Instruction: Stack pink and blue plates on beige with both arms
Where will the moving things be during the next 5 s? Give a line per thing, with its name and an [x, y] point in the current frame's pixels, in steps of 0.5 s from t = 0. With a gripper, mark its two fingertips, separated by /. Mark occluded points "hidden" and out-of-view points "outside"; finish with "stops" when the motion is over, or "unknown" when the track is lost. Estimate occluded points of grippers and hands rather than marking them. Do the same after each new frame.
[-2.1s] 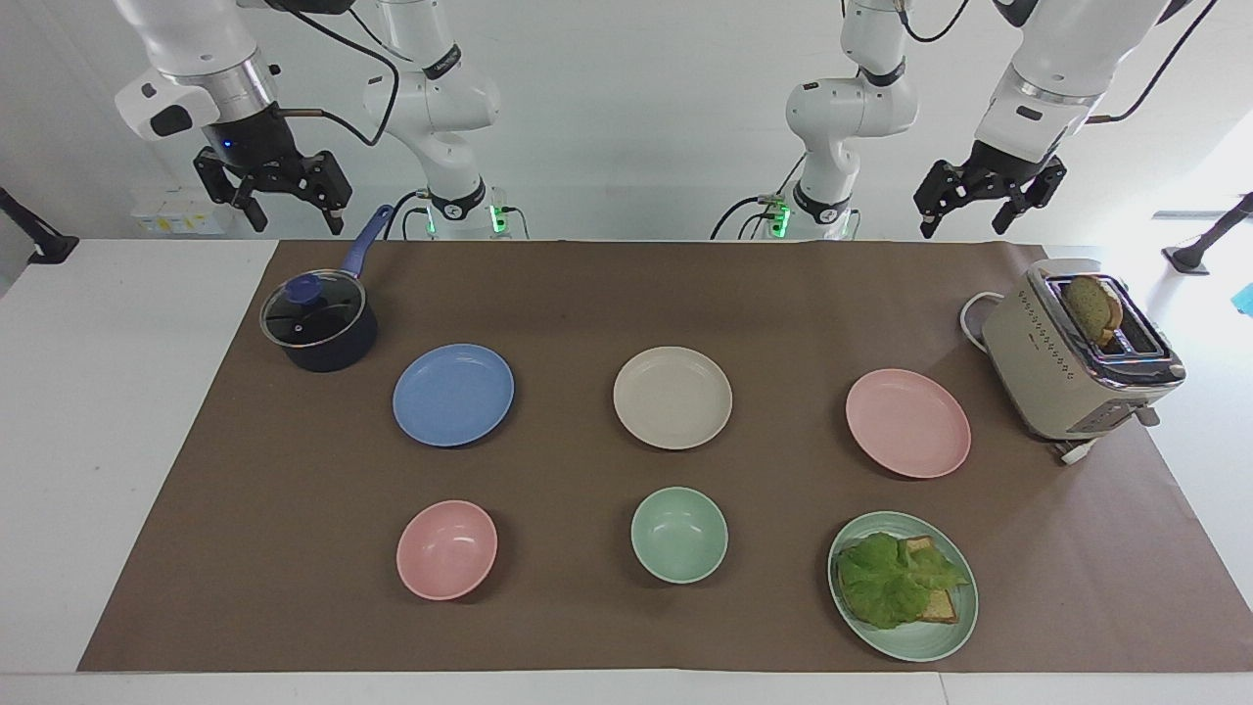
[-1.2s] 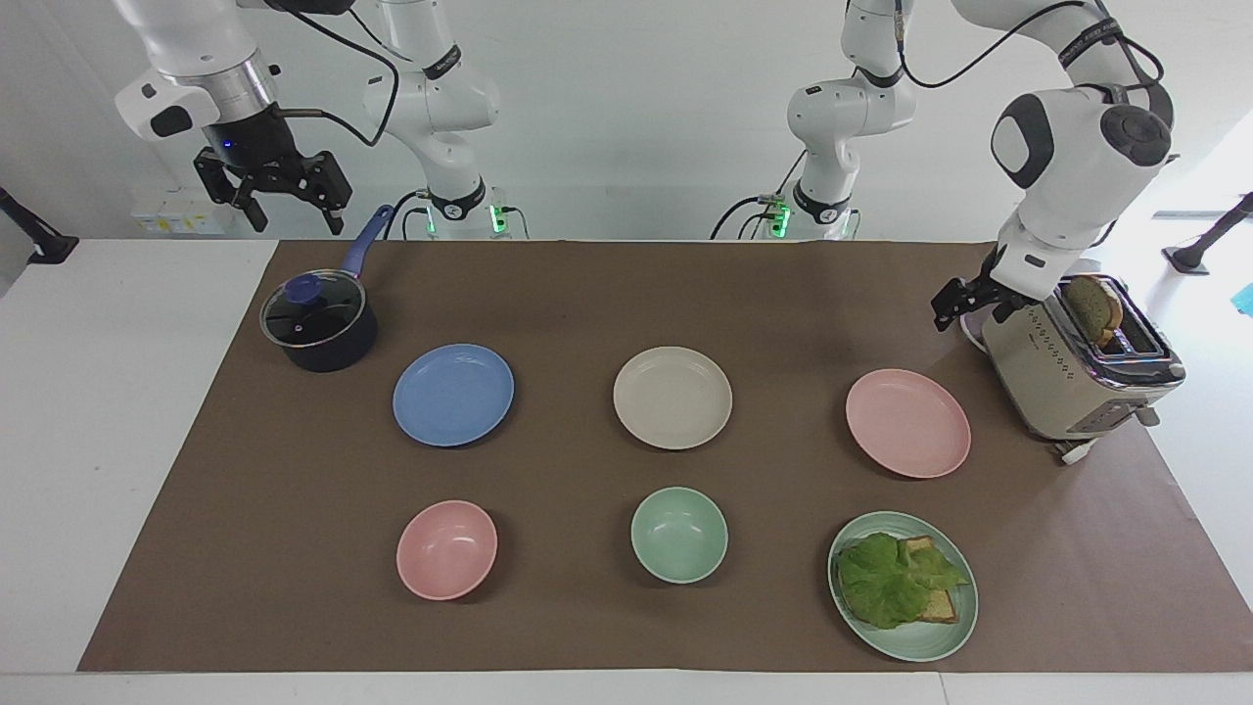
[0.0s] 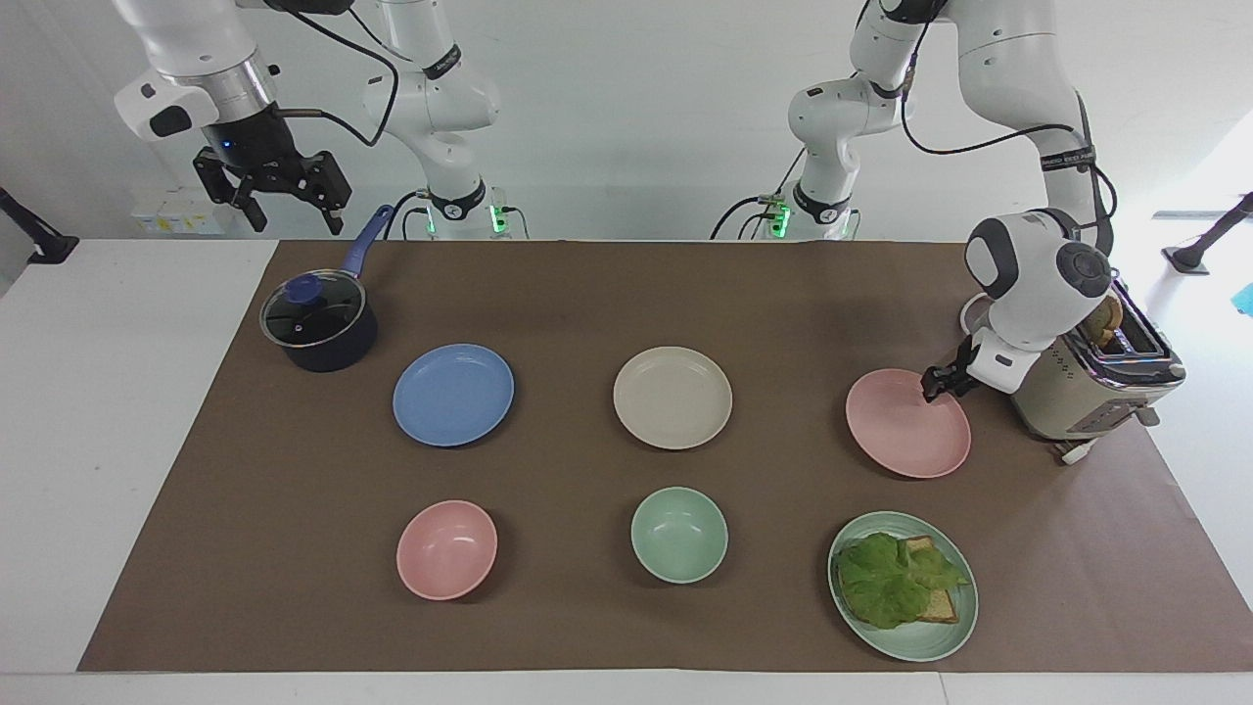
pink plate: [908, 423] [888, 405] [842, 395] [729, 382] [685, 381] [675, 392] stops
robot's left gripper: [929, 399]/[960, 392] [940, 393]/[943, 392] [899, 373]/[900, 372] [779, 357]/[781, 357] [729, 357]/[731, 357] [713, 367]/[740, 360] [765, 358]/[813, 346] [933, 288]/[994, 284] [956, 254]/[1023, 250] stops
robot's right gripper: [264, 226]/[335, 230] [264, 226]/[335, 230] [264, 226]/[335, 230] [264, 226]/[335, 230] [264, 226]/[335, 230] [264, 226]/[335, 230] [262, 226]/[332, 230] [280, 260]/[350, 262] [330, 345]/[391, 341] [359, 387]/[414, 379] [367, 394]/[419, 385]

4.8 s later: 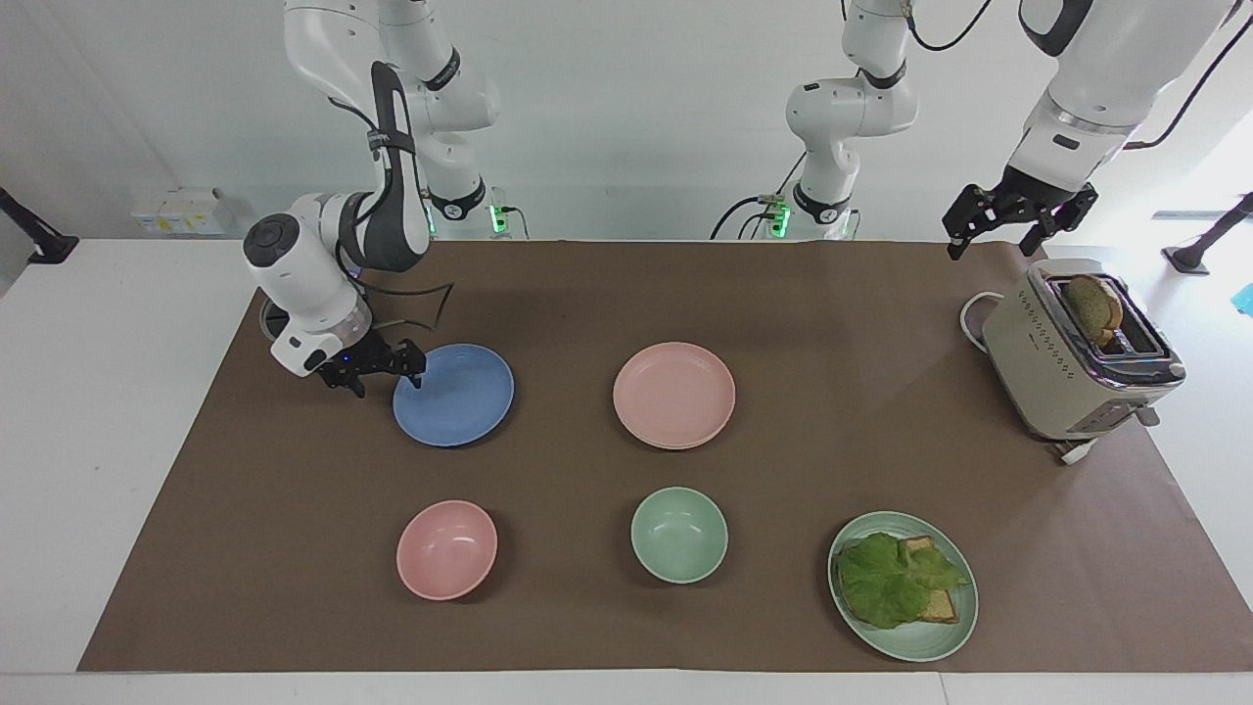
blue plate: [454, 394] [454, 393] [454, 385] [454, 352] [534, 353] [632, 366] [688, 381] [684, 388] [675, 391] stops
robot's right gripper: [364, 393]/[416, 385] [383, 396]/[411, 391] [394, 389]/[396, 389] [382, 354]/[384, 354] [468, 349]/[471, 349] [588, 349]/[591, 349] [626, 369]/[629, 369] [625, 377]/[627, 377] [605, 382]/[622, 382] [551, 392]/[607, 392] [463, 368]/[525, 369]

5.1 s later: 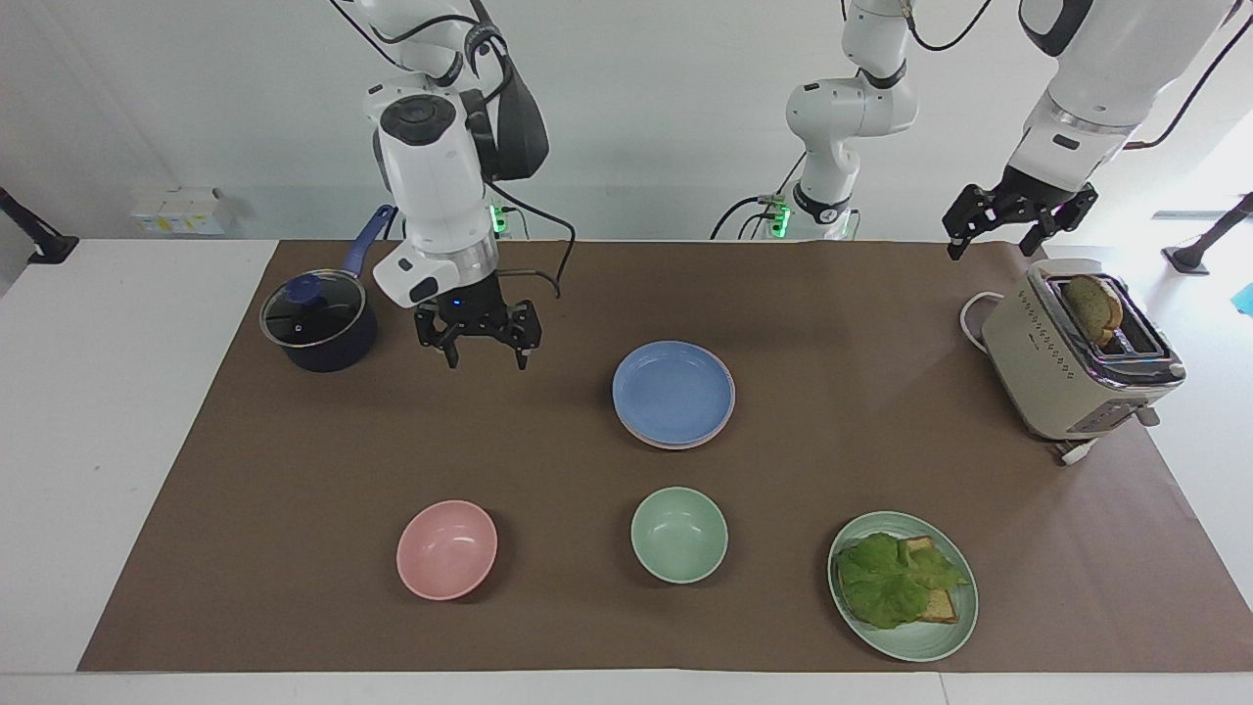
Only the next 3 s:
robot's right gripper: [455, 362]/[519, 364] [369, 314]/[433, 317] [298, 296]/[361, 301] [267, 266]/[333, 270] [259, 222]/[330, 225] [278, 228]/[348, 230] [276, 227]/[347, 230]

